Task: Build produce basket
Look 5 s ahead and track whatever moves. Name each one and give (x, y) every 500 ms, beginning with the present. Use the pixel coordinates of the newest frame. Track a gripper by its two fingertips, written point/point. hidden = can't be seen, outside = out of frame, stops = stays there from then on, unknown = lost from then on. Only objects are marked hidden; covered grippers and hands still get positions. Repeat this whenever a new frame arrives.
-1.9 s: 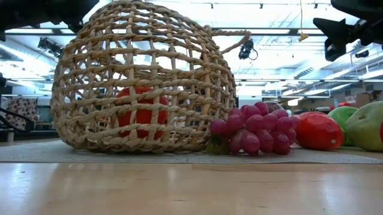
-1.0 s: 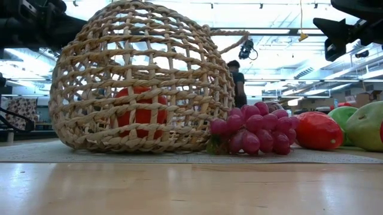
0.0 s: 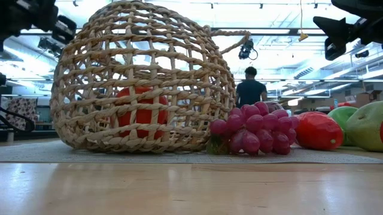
robot's left gripper: outside (61, 16)/(44, 3) stops
robot's right gripper: (329, 3)/(313, 21) (329, 1)/(313, 19) (300, 28)/(299, 38) (296, 45)/(295, 53) (289, 60)/(293, 66) (277, 80)/(283, 86) (262, 85)/(269, 89) (242, 94)/(251, 96) (226, 107)/(238, 108) (224, 119)/(238, 118) (229, 133)/(241, 131)

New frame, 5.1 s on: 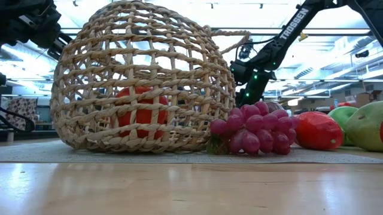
yellow bell pepper: hidden (236, 110) (225, 47) (214, 14) (211, 14) (211, 12) (211, 10) (210, 6) (208, 2) (208, 0) hidden
robot's right gripper: (229, 132)/(241, 131) (229, 107)/(238, 108) (221, 43)/(227, 51) (212, 18)/(214, 23) (211, 22)/(211, 13) (212, 20)/(207, 0) (213, 22)/(208, 2) (207, 11)/(214, 18) outside/(210, 17) outside/(208, 10) outside

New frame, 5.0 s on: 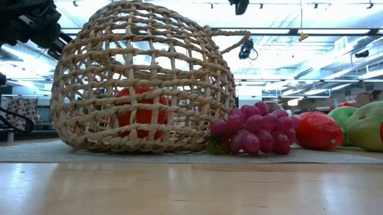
yellow bell pepper: hidden hidden hidden hidden hidden hidden (193, 0) (156, 21) (144, 36) (140, 54) (137, 76)
robot's right gripper: outside outside outside outside outside outside outside (161, 22)/(169, 29) (150, 52)/(155, 47) (146, 63)/(147, 59) (144, 87)/(144, 81)

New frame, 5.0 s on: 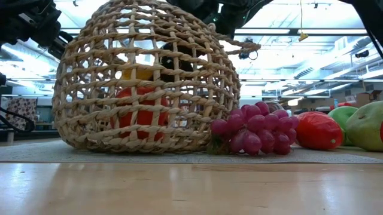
dark red apple: (267, 122) (267, 122) (267, 122) (267, 122) (267, 122) (267, 122) (267, 122) (267, 122) (267, 122) (264, 110) (265, 64)
robot's right gripper: (144, 87)/(144, 81) (149, 93)/(148, 85) (152, 54)/(158, 47) outside/(194, 1) outside/(227, 1) (265, 52)/(253, 67) (261, 90)/(251, 98) (261, 117)/(247, 119) (256, 125)/(245, 125) (253, 110)/(243, 110) (253, 48)/(242, 64)

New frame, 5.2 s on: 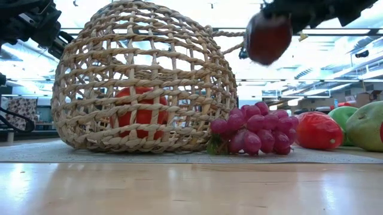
dark red apple: (268, 38) hidden hidden hidden hidden (217, 0) (213, 0) (206, 11) (204, 7) (202, 2) (188, 3)
robot's right gripper: (261, 11)/(244, 37) outside outside outside outside (205, 0)/outside outside outside/(203, 5) outside/(198, 3) outside outside

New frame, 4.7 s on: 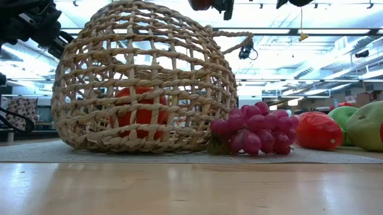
dark red apple: (201, 0) (180, 4) (163, 32) hidden hidden hidden hidden hidden hidden hidden hidden
robot's right gripper: outside outside (146, 23)/(153, 36) (135, 53)/(137, 51) (135, 76)/(130, 67) (135, 76)/(133, 63) (153, 23)/(162, 13) outside/(193, 7) outside outside/(256, 18) (264, 58)/(273, 71)

